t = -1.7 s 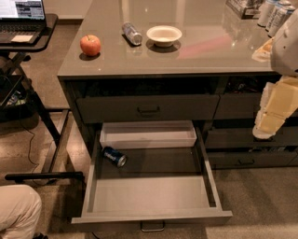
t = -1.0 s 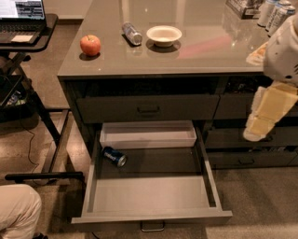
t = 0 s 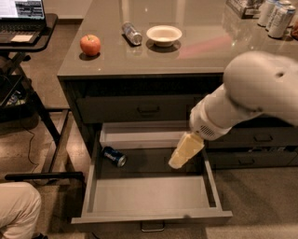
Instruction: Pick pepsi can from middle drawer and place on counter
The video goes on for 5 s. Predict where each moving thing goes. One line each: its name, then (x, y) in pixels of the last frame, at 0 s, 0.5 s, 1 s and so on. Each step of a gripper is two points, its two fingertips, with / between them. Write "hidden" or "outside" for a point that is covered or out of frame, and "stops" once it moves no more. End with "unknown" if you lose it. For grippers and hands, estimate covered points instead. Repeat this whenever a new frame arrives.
robot gripper: (173, 166)/(191, 113) (171, 161)/(190, 110) (166, 160)/(186, 113) (159, 162)/(179, 120) (152, 167)/(171, 129) (143, 169)/(162, 136) (137, 169)/(156, 138) (130, 171)/(150, 140) (118, 173)/(136, 144) (115, 173)/(133, 147) (113, 174)/(129, 149)

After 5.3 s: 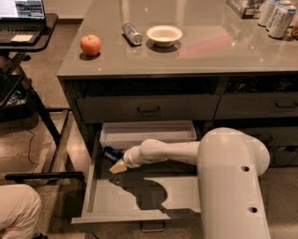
blue Pepsi can: (114, 156) (114, 156) (114, 156) (114, 156) (115, 157) (121, 158) (134, 157) (144, 150) (153, 135) (158, 114) (163, 93)
robot gripper: (112, 171)/(124, 151) (108, 173)/(123, 151) (105, 172)/(121, 150) (108, 165)/(118, 152) (112, 164)/(120, 153) (119, 164)/(127, 153) (131, 165)/(139, 151) (142, 158)/(149, 142) (152, 144)/(158, 126) (156, 123)/(163, 105) (160, 102)/(169, 84)

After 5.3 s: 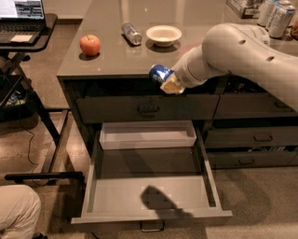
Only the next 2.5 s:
blue Pepsi can: (166, 78) (160, 69) (153, 62) (150, 60) (147, 58) (145, 57)
robot gripper: (162, 88)/(172, 70) (155, 78)/(166, 60) (148, 69)/(159, 54) (144, 67)/(156, 52) (141, 64)/(152, 51) (137, 63)/(151, 49)

